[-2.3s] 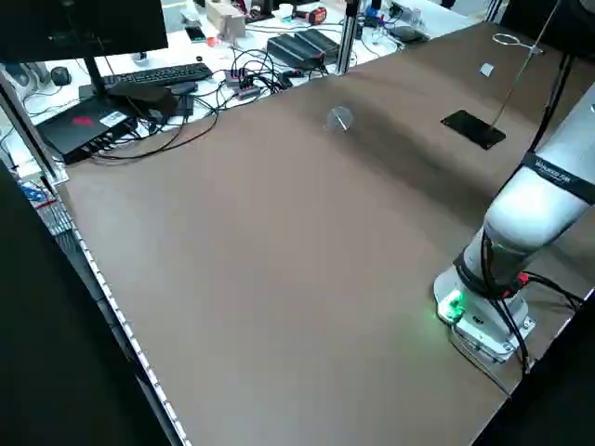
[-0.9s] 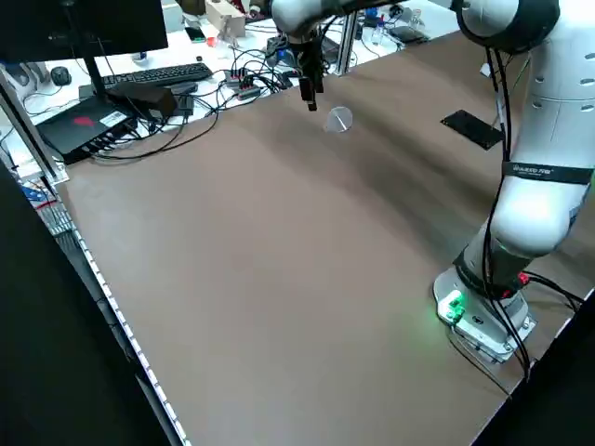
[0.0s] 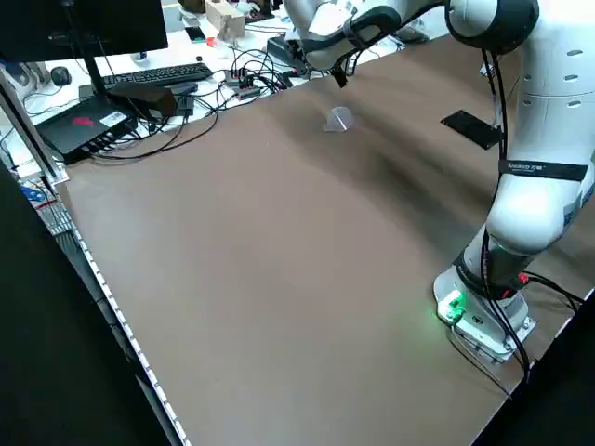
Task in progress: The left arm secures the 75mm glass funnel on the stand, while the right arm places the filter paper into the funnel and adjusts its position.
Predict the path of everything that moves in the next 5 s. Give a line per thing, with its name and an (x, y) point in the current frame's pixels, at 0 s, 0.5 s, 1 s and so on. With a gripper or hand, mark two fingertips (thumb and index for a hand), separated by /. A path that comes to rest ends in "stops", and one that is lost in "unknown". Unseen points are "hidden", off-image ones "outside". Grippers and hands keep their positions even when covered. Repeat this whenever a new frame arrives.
clear glass funnel: (338, 120) (338, 120) (338, 120) (338, 120) (338, 120) (339, 118) (339, 115) (347, 88) (369, 70) (396, 59) (423, 48)
left gripper: (342, 86)/(341, 72) (340, 100)/(340, 87) (338, 113)/(338, 100) (338, 116)/(339, 106) (338, 119)/(340, 113) (338, 115)/(340, 111) (338, 109)/(340, 106) (343, 80)/(346, 77) (364, 61)/(367, 59) (392, 50)/(395, 49) (420, 39)/(423, 38)

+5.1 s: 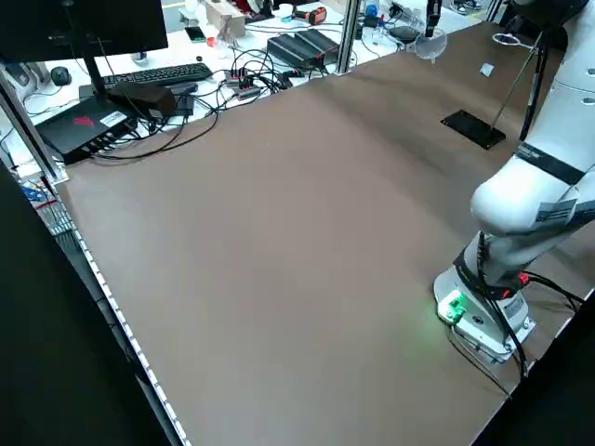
clear glass funnel: (430, 45) (425, 42) (424, 39) (445, 28) (465, 17) (485, 8) (505, 6) (522, 5) (515, 11) (511, 22) (508, 33)
folded white filter paper: (486, 70) (486, 70) (486, 69) (487, 67) (487, 64) (492, 57) (519, 29) (544, 4) hidden hidden hidden
human hand: outside outside outside outside outside (201, 10)/(203, 6) (198, 16)/(195, 16) (195, 21)/(188, 25) stops

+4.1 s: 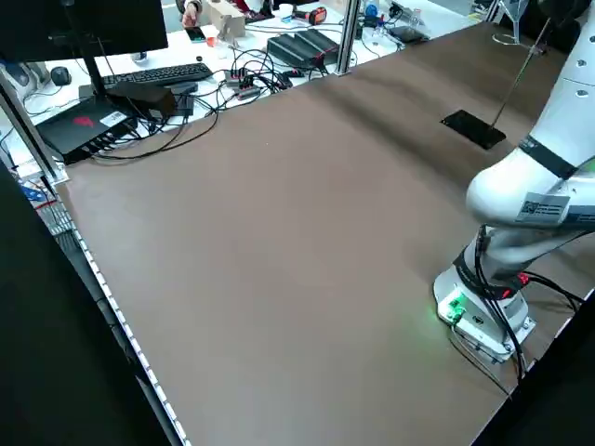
clear glass funnel: (514, 12) (511, 23) (508, 34) (505, 45) stops
left gripper: outside outside outside outside outside outside (335, 47)/(361, 47) (317, 47)/(344, 45) (319, 41)/(347, 39) (327, 33)/(355, 32) (329, 31)/(358, 30)

